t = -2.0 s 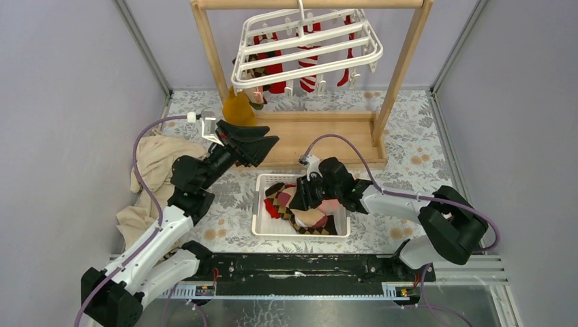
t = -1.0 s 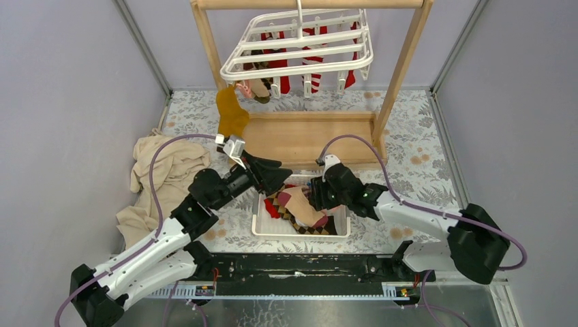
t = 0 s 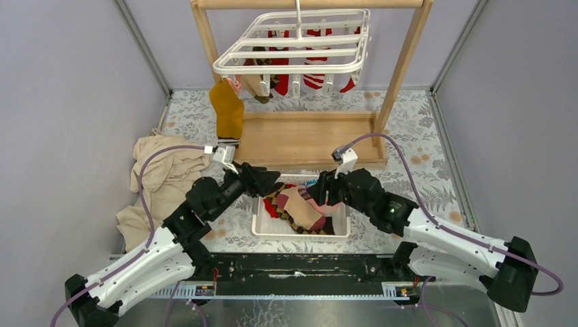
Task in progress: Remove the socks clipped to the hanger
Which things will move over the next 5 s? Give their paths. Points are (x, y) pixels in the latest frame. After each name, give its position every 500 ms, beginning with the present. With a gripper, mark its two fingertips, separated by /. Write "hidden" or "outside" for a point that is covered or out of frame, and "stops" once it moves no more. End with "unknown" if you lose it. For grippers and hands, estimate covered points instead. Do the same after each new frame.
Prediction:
mustard yellow sock: (228, 113) (231, 113) (234, 114) (236, 113) (231, 107) (229, 107) (241, 115) (255, 124) (273, 130) (290, 130) (294, 127)
white clip hanger: (296, 45) (297, 45) (297, 46) (297, 46) (296, 47) (295, 47) (296, 46) (296, 45) (303, 47) (310, 49) (309, 48)
tan sock with maroon and green patches: (256, 82) (258, 80) (261, 78) (263, 77) (261, 75) (262, 75) (257, 76) (251, 78) (249, 86) (243, 92) (251, 89)
brown argyle sock: (258, 61) (261, 61) (263, 61) (265, 62) (267, 62) (270, 60) (265, 62) (257, 64) (250, 67) (243, 69) (256, 69)
red and white striped sock: (316, 60) (320, 59) (325, 59) (328, 59) (332, 62) (333, 60) (329, 60) (323, 61) (312, 56) (303, 50) (309, 54)
red sock: (352, 62) (354, 65) (356, 67) (357, 69) (358, 73) (363, 73) (358, 72) (349, 72) (347, 57) (344, 45) (347, 51)
robot's left gripper: (267, 168)/(280, 172) (252, 172)/(269, 174) (247, 177)/(266, 178) (246, 178)/(264, 179) (246, 178)/(265, 179) (246, 178)/(264, 179) (245, 177)/(263, 179) (243, 176)/(261, 177) (243, 175)/(261, 176) (248, 157)/(268, 159) (248, 131)/(271, 136)
robot's right gripper: (307, 189)/(320, 184) (273, 151)/(286, 144) (252, 134)/(261, 126) (234, 125)/(241, 117) (235, 128)/(241, 122) (234, 127)/(234, 126) (246, 143)/(246, 143) (264, 150)/(264, 150) (285, 158)/(285, 158) (304, 156)/(304, 156) (318, 149)/(318, 149)

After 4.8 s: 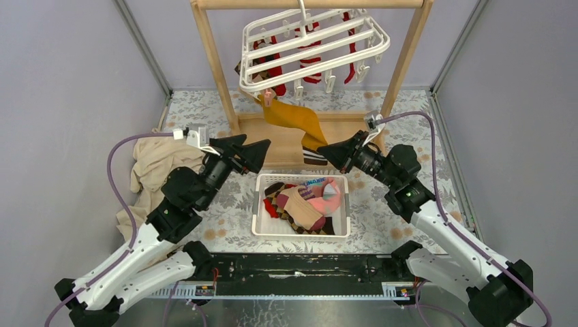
mustard yellow sock: (297, 125) (287, 131) (271, 144) (265, 146) (258, 146) (251, 145) (245, 145) (247, 145) (259, 143) (281, 140) (294, 140)
white clip hanger: (310, 49) (307, 48) (309, 49) (310, 49) (309, 49) (307, 48) (305, 48) (308, 48) (313, 43) (317, 31) (318, 29)
tan sock with maroon and green patches: (252, 89) (250, 87) (248, 89) (247, 89) (248, 89) (249, 88) (251, 88) (249, 87) (253, 89) (263, 86) (269, 93)
red and white striped sock: (310, 53) (307, 56) (308, 52) (307, 54) (308, 55) (308, 56) (309, 56) (309, 52) (300, 43) (289, 29) (277, 26)
red sock: (350, 50) (342, 52) (348, 45) (348, 50) (347, 52) (345, 53) (343, 54) (346, 48) (342, 37) (331, 24) (317, 19)
robot's left gripper: (248, 135)/(270, 139) (252, 147)/(273, 153) (259, 146)/(279, 153) (262, 137)/(269, 139) (254, 132)/(256, 133) (246, 132)/(248, 133) (239, 132)/(242, 132) (242, 133)/(244, 132) (265, 136)/(267, 137) (285, 134)/(287, 135) (294, 137)/(297, 138)
robot's right gripper: (318, 148)/(318, 148) (306, 155)/(306, 155) (287, 173)/(287, 173) (277, 183)/(277, 183) (280, 173)/(283, 169) (246, 186)/(254, 174) (207, 147)/(227, 131) (233, 104)/(255, 94) (262, 99)/(284, 91) (301, 90)/(321, 87) (315, 92)/(334, 89)

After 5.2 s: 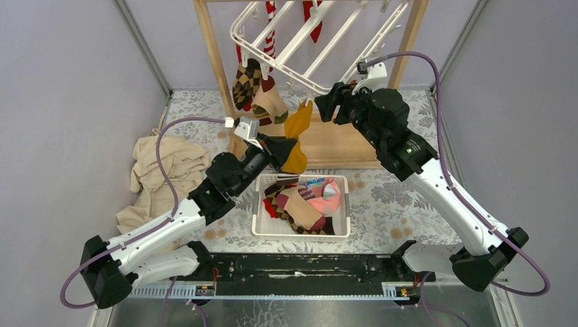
mustard yellow sock: (294, 142) (294, 145) (294, 146) (295, 148) (296, 150) (297, 152) (299, 156) (298, 157) (296, 156) (291, 151) (293, 149)
white clip hanger: (318, 33) (317, 44) (314, 47) (316, 49) (317, 52) (318, 55) (321, 57) (322, 54) (321, 47) (318, 50) (318, 53)
tan sock with maroon and green patches: (269, 102) (268, 103) (268, 100) (269, 102) (271, 103) (269, 107) (273, 111) (276, 105) (272, 95) (257, 86) (266, 100)
brown argyle sock: (246, 85) (246, 88) (244, 84) (244, 84) (246, 85) (244, 88) (247, 94) (250, 89) (247, 78) (246, 55) (241, 76)
red and white striped sock: (270, 29) (276, 37) (268, 41) (271, 41) (275, 41) (273, 43) (278, 43) (286, 37) (286, 30) (301, 37) (275, 35)
red sock: (312, 20) (308, 30) (309, 32) (311, 32) (315, 31) (312, 31) (318, 29) (323, 25) (317, 23) (354, 32) (315, 21)
robot's left gripper: (293, 137)/(296, 138) (291, 143)/(294, 144) (293, 147)/(295, 148) (295, 147)/(297, 149) (296, 149)/(299, 150) (296, 148)/(298, 149) (296, 149)/(299, 150) (297, 148)/(299, 150) (296, 148)/(298, 150) (293, 147)/(296, 148) (292, 145)/(294, 146)
robot's right gripper: (317, 97)/(336, 95) (316, 105)/(332, 103) (317, 107)/(332, 105) (310, 117)/(325, 113) (310, 121)/(327, 116) (308, 126)/(336, 117) (313, 138)/(341, 129) (314, 136)/(342, 127) (301, 110)/(326, 105) (295, 131)/(315, 119) (305, 149)/(323, 133)

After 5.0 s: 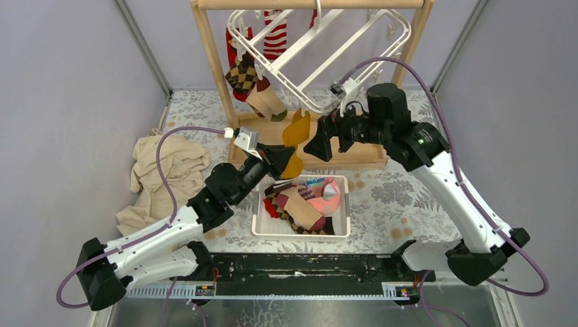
brown argyle sock: (241, 76) (248, 87) stops
red and white striped sock: (275, 35) (282, 50) (284, 49) (286, 49) (285, 49) (287, 51) stops
red sock: (315, 21) (320, 36) (320, 37) (325, 36) (325, 35) (324, 37) (325, 40) stops
robot's right gripper: (305, 149)/(322, 133) (317, 155)/(334, 136) (332, 150)/(353, 135) (344, 146)/(360, 136) (323, 137)/(335, 130) (275, 152)/(293, 140) (290, 143)/(314, 134) (297, 131)/(322, 123) (296, 123)/(323, 118) (293, 110)/(319, 106) (287, 104)/(312, 101)

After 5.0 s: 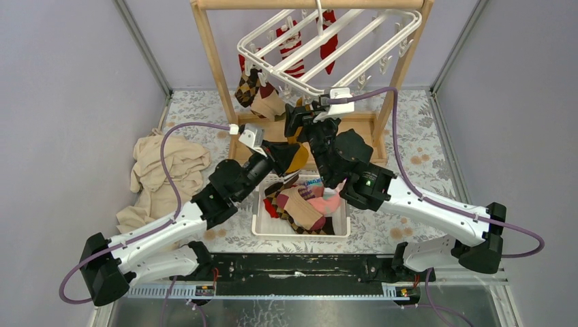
mustard yellow sock: (295, 145) (294, 145) (296, 156) (294, 171) (288, 189) (282, 208) (279, 216) (278, 213) stops
robot's left gripper: (296, 142)/(299, 143) (296, 143)/(299, 144) (296, 143)/(299, 144) (291, 146)/(293, 147) (287, 162)/(289, 164) (279, 187)/(294, 191) (272, 184)/(293, 190) (258, 181)/(280, 185) (252, 183)/(274, 186) (252, 188)/(274, 190) (251, 189)/(272, 190)
robot's right gripper: (287, 104)/(313, 101) (299, 96)/(316, 95) (308, 94)/(315, 94) (300, 102)/(327, 100) (312, 143)/(339, 138) (317, 183)/(340, 175) (316, 198)/(337, 190) (309, 208)/(328, 201) (300, 175)/(320, 168) (282, 152)/(302, 144) (265, 143)/(285, 135)

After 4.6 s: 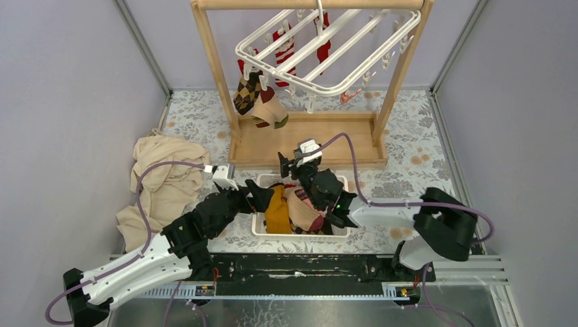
tan sock with maroon and green patches: (268, 108) (269, 108) (269, 108) (268, 106) (268, 107) (274, 107) (280, 108) (286, 109) (289, 110) stops
robot's left gripper: (252, 188)/(273, 190) (250, 189)/(271, 190) (248, 190)/(269, 191) (246, 191)/(267, 193) (247, 191)/(268, 193) (247, 192)/(269, 194) (248, 192)/(269, 194) (250, 191)/(272, 193) (257, 166)/(281, 167) (235, 127)/(259, 121) (234, 109)/(258, 106)
robot's right gripper: (279, 152)/(300, 143) (263, 141)/(284, 133) (251, 126)/(272, 119) (261, 112)/(272, 110) (267, 110)/(270, 109) (278, 106)/(279, 105) (305, 94)/(305, 94) (312, 97)/(312, 97) (309, 103)/(309, 103) (310, 109)/(310, 109) (308, 112)/(308, 113)

